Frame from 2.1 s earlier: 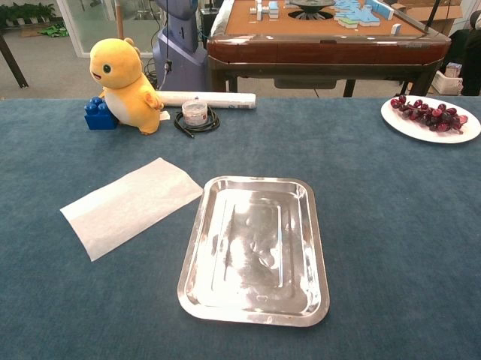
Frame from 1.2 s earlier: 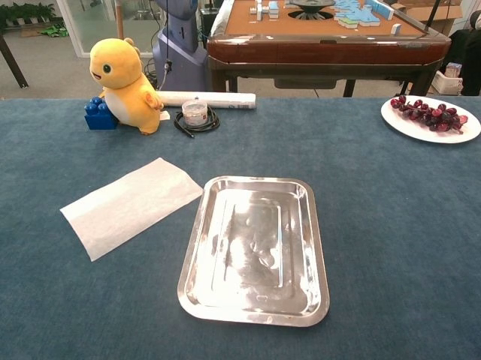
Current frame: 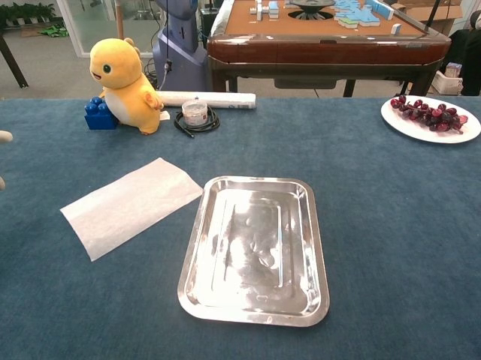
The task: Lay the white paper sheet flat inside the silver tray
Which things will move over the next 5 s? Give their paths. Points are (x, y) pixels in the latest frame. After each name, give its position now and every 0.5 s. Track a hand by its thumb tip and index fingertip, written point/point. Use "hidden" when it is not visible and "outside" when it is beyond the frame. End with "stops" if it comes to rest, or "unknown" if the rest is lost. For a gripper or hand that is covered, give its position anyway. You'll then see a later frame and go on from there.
white paper sheet: (129, 205) (129, 205) (129, 205) (129, 205) (129, 205) (129, 205) (129, 205) (132, 203) (132, 199) (134, 193) (132, 185)
five-fingered robot hand: (0, 238)/(2, 187) (11, 242)/(40, 188) (34, 246)/(70, 194) (50, 248)/(80, 202) (59, 246)/(83, 206) (64, 245)/(83, 210) (70, 238)/(83, 211) (80, 228)/(89, 211) (82, 217)/(87, 211) (81, 202)/(84, 198) (72, 179)/(75, 174)

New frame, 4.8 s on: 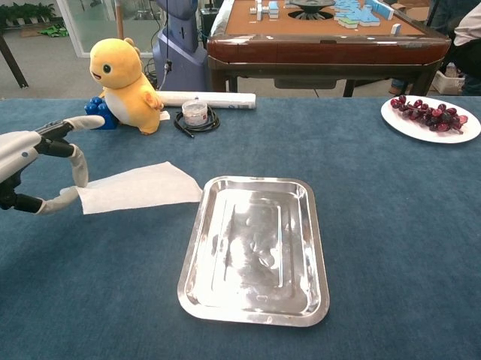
white paper sheet: (136, 188) (127, 181) (139, 176) (152, 178) (169, 176) (181, 181) (162, 188) (162, 199) (170, 211) (180, 225) (191, 242)
five-fingered robot hand: (79, 190)/(82, 185) (65, 162)/(68, 157) (79, 138)/(83, 134) (97, 115)/(101, 110) (119, 103)/(125, 97) (119, 120)/(123, 116) (100, 144)/(105, 140) (101, 170)/(106, 165) (112, 191)/(117, 187) (123, 215)/(128, 210) (132, 241)/(137, 237)

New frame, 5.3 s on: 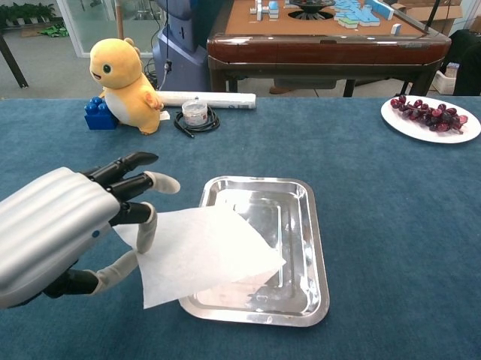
white paper sheet: (198, 250) (207, 257) (209, 266) (210, 275) (217, 276) (223, 273) (229, 275) (235, 280) (238, 275) (238, 260) (241, 252)
five-fingered robot hand: (138, 255)/(143, 251) (145, 260)/(150, 257) (149, 277)/(158, 262) (155, 297)/(179, 259) (167, 306)/(207, 251) (181, 309)/(228, 246) (194, 315)/(243, 250) (207, 324)/(258, 259) (216, 320)/(265, 254) (221, 305)/(266, 241) (230, 299)/(275, 236)

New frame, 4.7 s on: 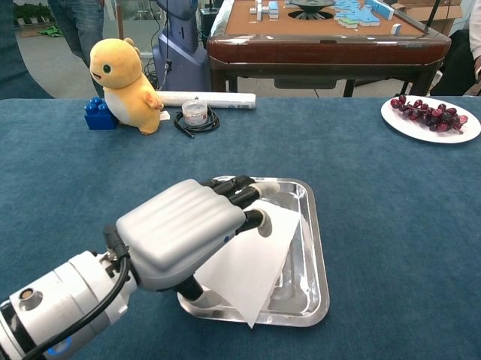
white paper sheet: (238, 253) (243, 252) (245, 245) (247, 244) (248, 240) (249, 241) (248, 241) (243, 241) stops
five-fingered robot hand: (222, 297)/(265, 235) (235, 300)/(281, 237) (243, 293)/(287, 232) (247, 295)/(293, 235) (250, 292)/(295, 232) (254, 295)/(299, 234) (254, 295)/(301, 233) (245, 295)/(304, 220) (234, 293)/(303, 209) (218, 277)/(289, 196) (208, 237)/(267, 175)

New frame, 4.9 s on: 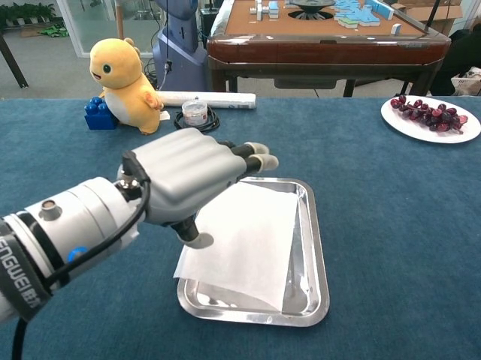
white paper sheet: (240, 240) (240, 240) (240, 240) (240, 240) (240, 240) (242, 243) (243, 244) (243, 245) (246, 246) (253, 244) (254, 244)
five-fingered robot hand: (210, 241)/(276, 164) (200, 220)/(230, 220) (189, 238)/(222, 235) (181, 254)/(216, 250) (180, 265)/(214, 262) (184, 273)/(220, 270) (189, 279)/(224, 276) (191, 287)/(226, 285) (196, 289)/(232, 287) (202, 291)/(243, 283) (199, 286)/(241, 277)

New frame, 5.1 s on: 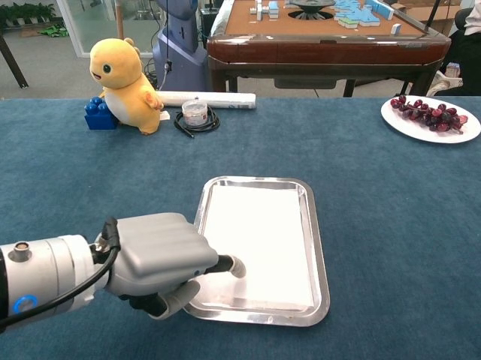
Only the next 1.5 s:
five-fingered robot hand: (198, 285)/(240, 275) (157, 236)/(205, 228) (50, 194)/(97, 162) outside

